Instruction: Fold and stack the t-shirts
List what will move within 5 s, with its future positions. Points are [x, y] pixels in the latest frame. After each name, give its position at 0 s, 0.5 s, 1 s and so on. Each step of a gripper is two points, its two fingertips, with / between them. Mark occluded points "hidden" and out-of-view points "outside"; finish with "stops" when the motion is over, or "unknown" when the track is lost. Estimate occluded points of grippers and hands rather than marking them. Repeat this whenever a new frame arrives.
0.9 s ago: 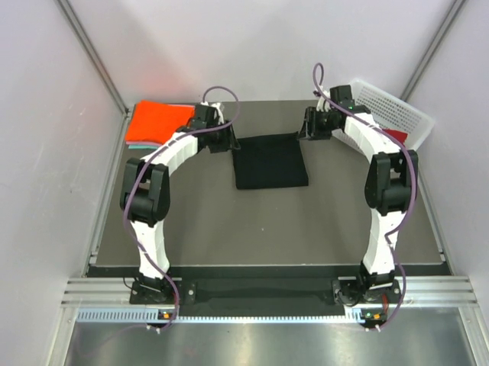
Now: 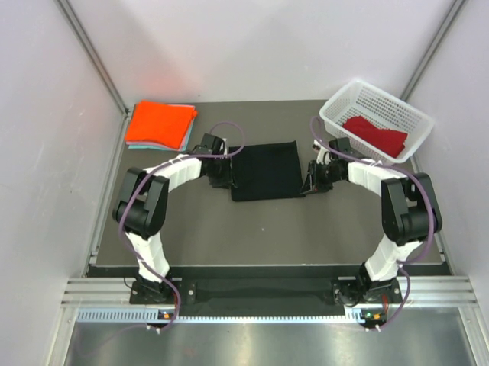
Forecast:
black folded t-shirt: [266, 172] [266, 172] [266, 171] [266, 171] [266, 171] [265, 170] [255, 163] [221, 144] [183, 128] [176, 126] [171, 129]
robot's left gripper: [229, 187]/[236, 186] [238, 154]/[245, 153] [237, 152]/[243, 151] [226, 141]/[236, 140] [225, 179]/[238, 175] [234, 174]/[241, 172] [232, 152]/[232, 152] [200, 127]/[200, 127] [158, 108]/[158, 108] [147, 108]/[147, 108] [125, 117]/[138, 117]
robot's right gripper: [302, 192]/[305, 192] [299, 158]/[303, 159] [290, 147]/[293, 147] [291, 142]/[298, 143] [297, 157]/[308, 157] [296, 168]/[307, 169] [296, 171]/[306, 172] [293, 172]/[303, 173] stops

